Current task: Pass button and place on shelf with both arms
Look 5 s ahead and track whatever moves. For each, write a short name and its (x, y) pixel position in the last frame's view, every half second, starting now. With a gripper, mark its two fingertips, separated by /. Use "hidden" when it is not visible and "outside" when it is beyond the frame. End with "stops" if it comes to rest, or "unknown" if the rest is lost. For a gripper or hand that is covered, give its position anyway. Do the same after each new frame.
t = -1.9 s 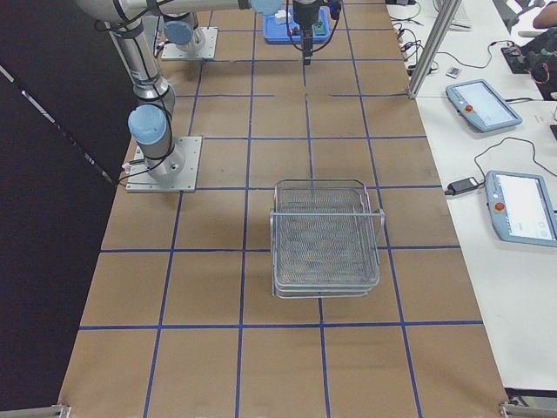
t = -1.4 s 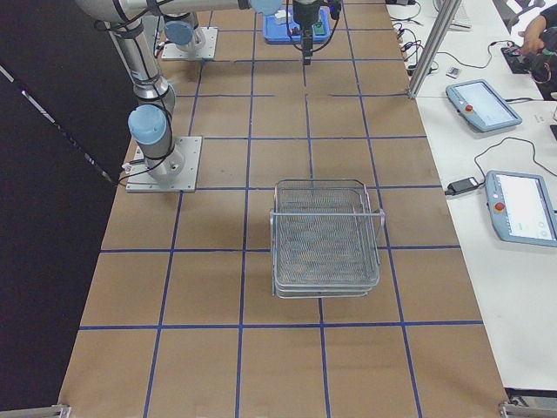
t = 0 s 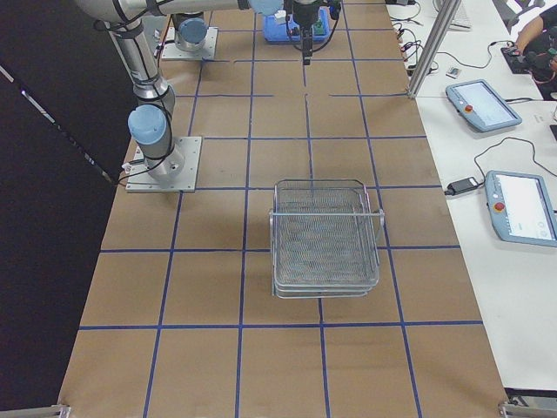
robot's left gripper: (285, 21)/(287, 30) (288, 25)/(292, 34) (287, 30)/(291, 37) (289, 33)/(290, 36) (293, 23)/(294, 26) (297, 21)/(298, 20) (298, 24)/(300, 19) (296, 16)/(298, 8) (287, 20)/(288, 11) stops
robot's right gripper: (305, 49)/(306, 65) (305, 49)/(306, 65) (305, 49)/(306, 65) (305, 49)/(306, 65) (305, 49)/(306, 65) (305, 49)/(307, 65) (309, 50)/(310, 67) (315, 41)/(311, 64) (319, 15)/(309, 42) (314, 8)/(303, 34) (302, 5)/(293, 30)

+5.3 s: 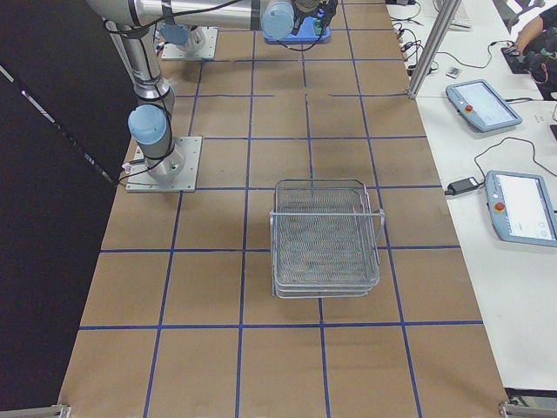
red-capped push button: hidden hidden hidden hidden hidden hidden hidden hidden hidden (307, 35) (309, 77)
robot's left gripper: (285, 20)/(286, 11) (285, 20)/(286, 11) (286, 19)/(287, 10) (286, 19)/(288, 10) (286, 19)/(288, 10) (286, 19)/(288, 10) (286, 19)/(288, 10) (285, 22)/(288, 6) (292, 19)/outside (306, 15)/outside outside
robot's right gripper: (303, 5)/(293, 30) (303, 10)/(294, 33) (296, 10)/(287, 29) (295, 8)/(287, 26) (298, 9)/(292, 25) (299, 10)/(293, 24) (299, 11)/(294, 23) (299, 14)/(295, 21) (303, 17)/(299, 24) (314, 35)/(312, 42) (318, 83)/(319, 89)

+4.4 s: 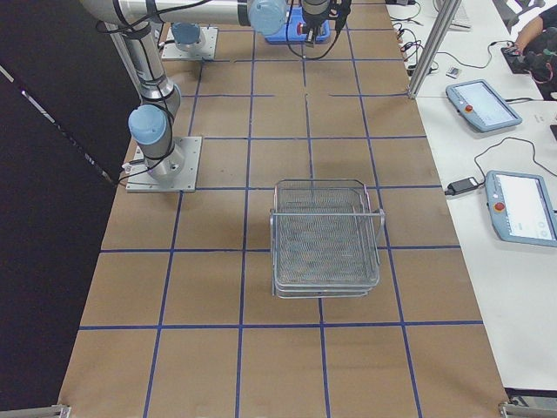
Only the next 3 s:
red-capped push button: (307, 30) (309, 71) (311, 114) (315, 163) (318, 195) (318, 199) (318, 202)
robot's left gripper: (305, 15)/outside outside outside stops
robot's right gripper: (313, 30)/(310, 38) (319, 77)/(319, 83) (315, 139)/(316, 143) (317, 187)/(318, 192) (318, 189)/(322, 204) (313, 139)/(318, 162) (299, 76)/(300, 95)

